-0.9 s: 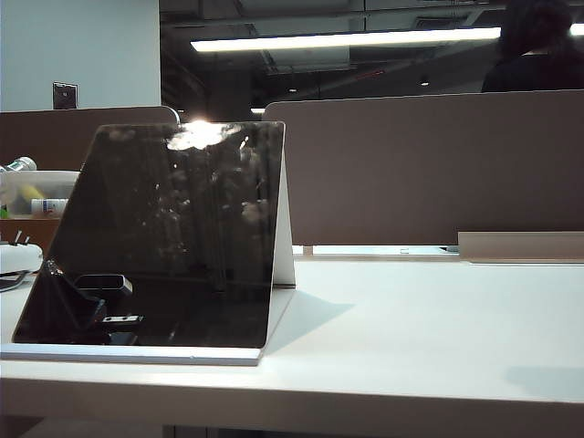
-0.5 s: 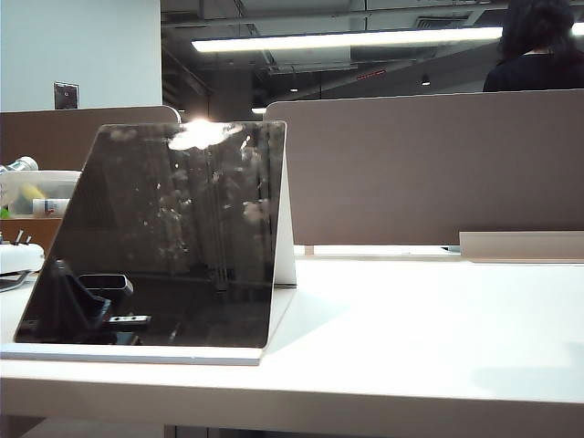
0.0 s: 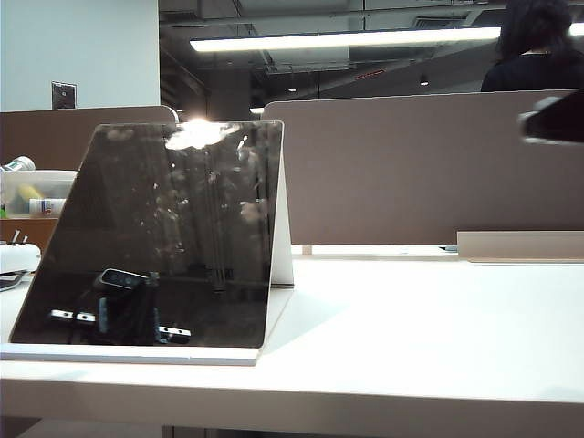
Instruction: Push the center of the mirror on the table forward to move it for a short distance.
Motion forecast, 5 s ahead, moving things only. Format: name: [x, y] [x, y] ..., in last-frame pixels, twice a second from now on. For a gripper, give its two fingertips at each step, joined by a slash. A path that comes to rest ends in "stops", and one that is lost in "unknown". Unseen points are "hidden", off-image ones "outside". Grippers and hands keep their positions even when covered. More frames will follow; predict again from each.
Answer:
square mirror with stand: [159, 241] [159, 241] [163, 239] [195, 231] [244, 223] [261, 217] [266, 218] stops
robot's left gripper: outside [105, 149]/[105, 149] [162, 209]/[163, 209] [190, 222]/[190, 222] [249, 223]/[249, 223] [269, 210]/[269, 210] [286, 194]/[286, 194] outside outside stops
robot's right gripper: [529, 127]/[529, 127] [508, 151]/[508, 151] [510, 153]/[510, 153] [550, 172]/[550, 172] outside outside outside outside outside stops

